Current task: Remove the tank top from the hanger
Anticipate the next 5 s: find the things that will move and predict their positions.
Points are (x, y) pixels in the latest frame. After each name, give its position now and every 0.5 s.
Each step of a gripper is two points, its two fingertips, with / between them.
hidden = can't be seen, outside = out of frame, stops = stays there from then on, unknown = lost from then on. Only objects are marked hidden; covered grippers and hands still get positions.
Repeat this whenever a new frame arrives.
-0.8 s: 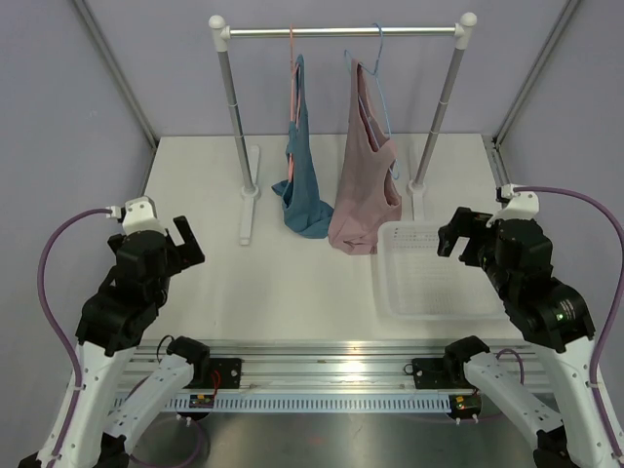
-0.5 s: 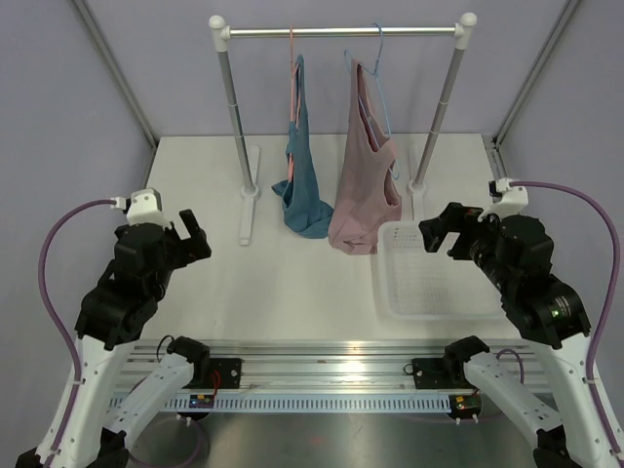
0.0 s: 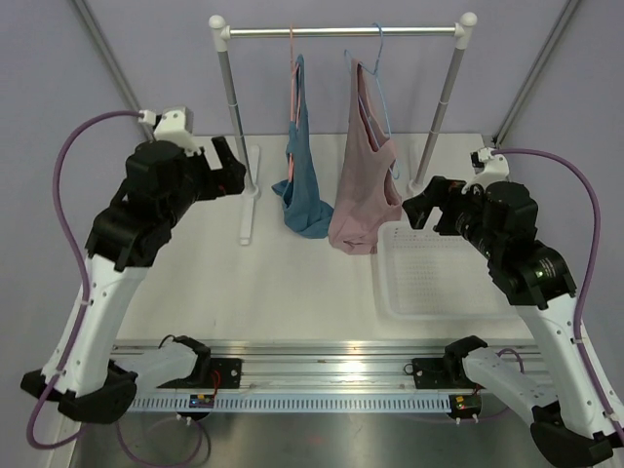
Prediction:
teal tank top: (303, 179) (303, 179) (305, 175) (301, 166) (279, 176) (262, 231) (259, 264) (266, 259) (270, 256) (278, 258) (325, 262)
pink hanger: (293, 105) (293, 105) (297, 104) (290, 90) (254, 132) (244, 191) (248, 222) (251, 225) (258, 219) (281, 161) (272, 100)
robot's left gripper: (204, 172)/(244, 167) (271, 114)/(299, 115) (297, 107)/(298, 107) (291, 97)/(292, 97) (255, 127)/(256, 127) (225, 214)/(226, 214) (251, 231)/(252, 231) (250, 229)/(251, 230) (252, 234)/(252, 235) (274, 182)/(274, 182) (264, 123)/(265, 123)
robot's right gripper: (406, 203)/(442, 204) (414, 215)/(449, 215) (408, 227)/(442, 224) (408, 229)/(442, 226) (381, 225)/(406, 214) (299, 220)/(319, 211) (281, 197)/(303, 189) (299, 189)/(299, 189) (327, 163)/(327, 163) (319, 183)/(319, 183) (311, 217)/(311, 217)

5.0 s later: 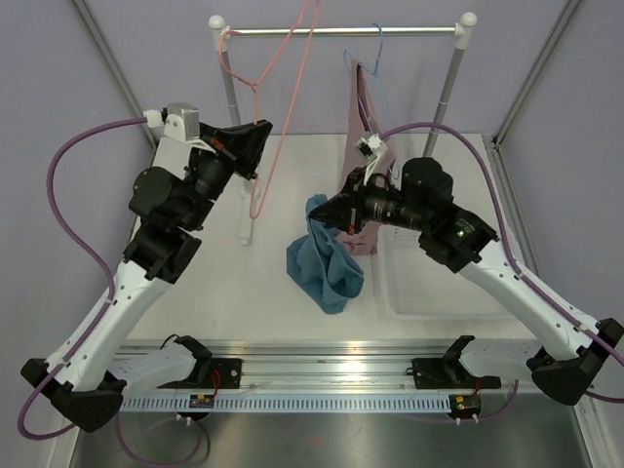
teal tank top: (325, 261) (322, 276) (322, 279) (322, 279) (322, 279) (335, 271) (360, 258) (396, 257) (424, 271) (436, 278) (436, 278)
pink hanger: (272, 97) (268, 146) (286, 113) (293, 103) (295, 103) (296, 103) (297, 102) stops
robot's left gripper: (268, 122)/(269, 122) (262, 162)/(262, 162) (287, 113)/(287, 113) (294, 104)/(295, 103) (264, 118)/(302, 112) (207, 137)/(247, 130) (181, 178)/(222, 171) (179, 191)/(221, 184) (184, 189)/(227, 184) (172, 199)/(216, 194) (156, 234)/(199, 227)
robot's right gripper: (313, 212)/(313, 212) (312, 248)/(342, 237) (330, 244)/(360, 232) (320, 265)/(348, 251) (314, 275)/(343, 261) (316, 286)/(323, 282) (328, 254)/(333, 252) (418, 243)/(425, 241) (441, 245)/(466, 246) (447, 214)/(493, 219) (477, 224)/(526, 231)

